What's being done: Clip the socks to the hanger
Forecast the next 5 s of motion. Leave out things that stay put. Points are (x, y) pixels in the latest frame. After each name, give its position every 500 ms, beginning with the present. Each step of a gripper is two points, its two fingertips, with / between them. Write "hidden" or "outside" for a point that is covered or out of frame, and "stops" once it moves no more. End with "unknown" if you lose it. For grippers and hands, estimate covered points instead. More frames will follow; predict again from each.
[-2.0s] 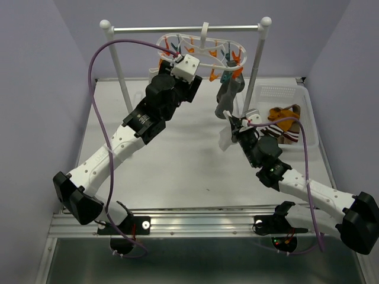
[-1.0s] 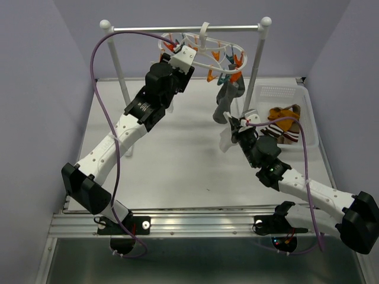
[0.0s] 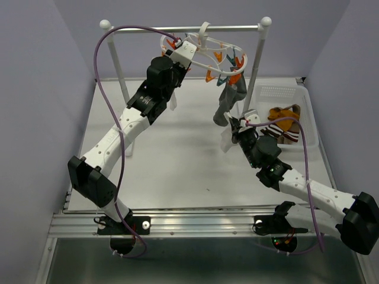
white oval clip hanger: (203, 54) (201, 50) (201, 49) (200, 50) (199, 52) (198, 53) (199, 53) (199, 53) (198, 53) (196, 52) (192, 50)
grey sock: (227, 104) (232, 101) (231, 85) (229, 92) (228, 99) (225, 104) (224, 104) (223, 104) (220, 104) (219, 102) (223, 95)
dark grey sock: (239, 89) (242, 85) (235, 69) (236, 76) (237, 84) (238, 88) (238, 88) (238, 89) (235, 87) (233, 85) (234, 76)
white sock: (227, 135) (227, 135) (227, 135) (227, 135) (227, 136) (227, 136) (224, 140) (221, 143) (221, 144) stops
robot's left gripper: (173, 62)/(181, 67) (180, 64)/(180, 64) (182, 65)/(182, 65) (175, 65)/(184, 70) (171, 63)/(182, 68) (165, 57)/(177, 63) (167, 58)/(176, 64) (170, 58)/(178, 65) (169, 59)/(176, 65) (174, 62)/(175, 63) (177, 65)/(178, 66)
robot's right gripper: (230, 117)/(230, 117) (230, 117)/(230, 117) (229, 117)/(229, 117) (228, 118)/(228, 118) (228, 118)/(228, 118) (228, 118)/(228, 118) (220, 125)/(220, 125) (219, 127)/(219, 127) (218, 128)/(218, 128) stops

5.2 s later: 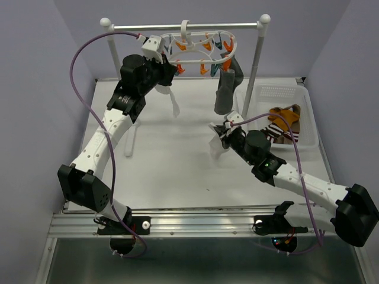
white oval clip hanger: (191, 49) (190, 48) (189, 48) (186, 53) (176, 52) stops
grey sock: (225, 92) (224, 89) (222, 86) (223, 96) (202, 84) (218, 75) (205, 89) (217, 94) (213, 98) (211, 100) (212, 91)
dark grey sock: (235, 72) (229, 70) (223, 70) (224, 78) (194, 70) (207, 65) (200, 77) (221, 74) (218, 79) (217, 82) (207, 74)
white sock: (168, 95) (165, 96) (163, 96) (159, 96) (149, 109) (161, 103) (147, 108) (153, 97) (154, 95) (153, 91) (149, 101)
white sock: (217, 143) (217, 143) (216, 143) (213, 149) (208, 155) stops
robot's left gripper: (175, 67)/(176, 67) (174, 69)/(175, 69) (172, 68)/(181, 68) (162, 74)/(184, 75) (157, 74)/(178, 78) (161, 75)/(182, 78) (152, 80)/(173, 81) (144, 79)/(167, 78) (131, 83)/(154, 79) (129, 80)/(152, 79) (145, 78)/(167, 86)
robot's right gripper: (214, 126)/(214, 126) (213, 126)/(213, 126) (213, 126)/(213, 126) (207, 133)/(207, 132) (193, 144)/(204, 128) (187, 137)/(200, 120) (169, 109)/(181, 93) (155, 97)/(166, 82) (160, 103)/(172, 87) (177, 94)/(193, 82) (191, 84)/(210, 75)

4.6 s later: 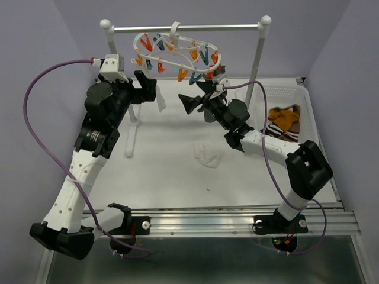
grey sock: (211, 101) (213, 89) (208, 89) (215, 90) (212, 87) (214, 85) (218, 85) (212, 86) (212, 91) (212, 95) (214, 98)
dark grey sock: (217, 82) (205, 73) (207, 74) (210, 76) (207, 73) (209, 71) (209, 72) (207, 73) (210, 75) (212, 78) (214, 80)
white sock: (153, 91) (148, 102) (153, 99) (150, 99) (153, 100) (151, 96) (151, 98) (155, 98) (154, 97) stops
robot's left gripper: (132, 80)/(155, 79) (148, 78)/(169, 87) (158, 74)/(177, 84) (157, 71)/(174, 81) (158, 69)/(171, 76) (149, 66)/(170, 73) (153, 71)/(172, 81) (153, 71)/(171, 82) (150, 73)/(168, 82) (145, 68)/(164, 77) (150, 65)/(165, 74)
robot's right gripper: (179, 93)/(195, 82) (192, 83)/(210, 74) (192, 82)/(210, 71) (196, 78)/(214, 68) (198, 78)/(216, 68) (200, 76)/(218, 66) (201, 76)/(220, 66) (202, 77)/(220, 66) stops

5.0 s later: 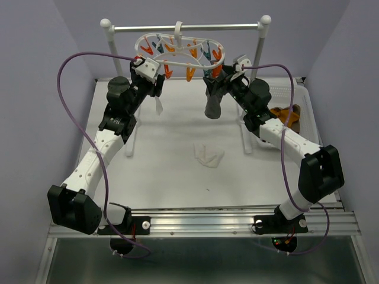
white oval clip hanger: (179, 51) (178, 51) (178, 51) (179, 52) (178, 52) (178, 51) (178, 50) (182, 48) (181, 49) (185, 50) (191, 54)
grey sock: (214, 98) (213, 98) (212, 99) (209, 102) (211, 99) (212, 96) (209, 89) (209, 91) (209, 99) (216, 100) (222, 104)
dark grey sock: (214, 80) (213, 81) (212, 82) (214, 84) (213, 83) (217, 82) hidden hidden hidden hidden (220, 92)
white sock: (153, 94) (152, 94) (152, 94) (151, 92) (145, 88) (146, 91) (146, 89) (152, 76) (151, 85) (152, 79) (163, 96)
robot's left gripper: (150, 65)/(165, 74) (154, 65)/(166, 74) (145, 59)/(164, 72) (148, 60)/(163, 70) (139, 87)/(161, 97) (119, 125)/(138, 122) (127, 131)/(144, 127) (138, 130)/(155, 130) (151, 124)/(167, 129) (171, 96)/(185, 107) (171, 77)/(187, 93)
robot's right gripper: (205, 76)/(222, 66) (204, 76)/(222, 66) (203, 78)/(220, 67) (204, 79)/(220, 68) (206, 105)/(217, 84) (195, 91)/(203, 66) (168, 83)/(172, 62) (175, 76)/(179, 56) (183, 59)/(184, 56) (188, 62)/(188, 59) (193, 66)/(193, 63)

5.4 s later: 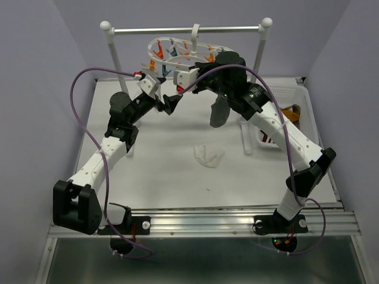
white oval clip hanger: (192, 54) (194, 55) (196, 56) (197, 56) (198, 57) (198, 57) (199, 58) (195, 59) (200, 60) stops
white drying rack: (187, 78) (188, 79) (188, 80) (189, 80) (189, 81) (189, 82) (190, 82) (190, 83) stops
grey sock: (221, 106) (223, 106) (225, 106) (227, 106) (227, 108) (227, 109) (227, 110) (223, 113) (230, 112) stops
dark grey sock: (220, 93) (221, 94) (222, 94) (224, 95) hidden hidden hidden (221, 101) hidden hidden (227, 102)
white sock: (155, 86) (159, 86) (164, 85) (160, 86) (161, 91) (163, 97) (171, 92) (158, 97) (174, 94) (162, 95) (169, 93)
robot's left gripper: (166, 79)/(182, 94) (159, 73)/(177, 87) (162, 66)/(179, 80) (168, 63)/(180, 74) (168, 63)/(178, 71) (170, 64)/(177, 70) (171, 65)/(178, 69) (169, 68)/(175, 70) (172, 69)/(179, 72) (172, 72)/(185, 80) (173, 74)/(185, 82)
robot's right gripper: (194, 66)/(194, 64) (198, 69)/(198, 66) (198, 70)/(198, 67) (197, 70)/(198, 67) (198, 71)/(198, 68) (198, 72)/(198, 69) (198, 73)/(199, 70) (197, 73)/(198, 70) (199, 76)/(200, 74) stops

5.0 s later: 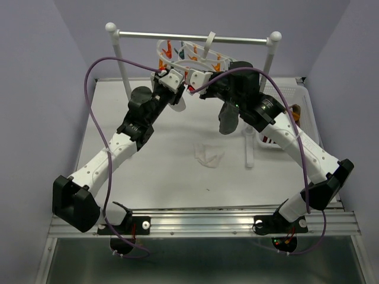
white oval clip hanger: (203, 59) (204, 59) (204, 59) (205, 59) (205, 59) (206, 59) (207, 59) (209, 59) (211, 61) (213, 66) (215, 70)
grey sock: (229, 114) (228, 115) (229, 115) (230, 115) (230, 115) (230, 115) (231, 115) (233, 115) (235, 116) (239, 120) (240, 124)
white sock: (169, 93) (170, 97) (171, 97) (172, 97) (172, 97) (172, 96) (173, 95) (175, 94) (177, 96) (180, 99) (181, 102)
robot's left gripper: (173, 74)/(185, 82) (171, 70)/(181, 76) (170, 67)/(184, 76) (172, 64)/(184, 74) (172, 62)/(184, 71) (173, 62)/(184, 71) (176, 63)/(179, 65) (178, 63)/(181, 65) (181, 69)/(184, 70) (182, 73)/(185, 74) (183, 76)/(186, 76)
robot's right gripper: (200, 76)/(200, 73) (201, 76)/(202, 73) (201, 76)/(202, 74) (202, 76)/(203, 73) (202, 76)/(203, 73) (201, 76)/(202, 73) (203, 76)/(204, 73) (204, 76)/(205, 74) (201, 95)/(208, 75) (205, 108)/(210, 83) (205, 113)/(212, 87)

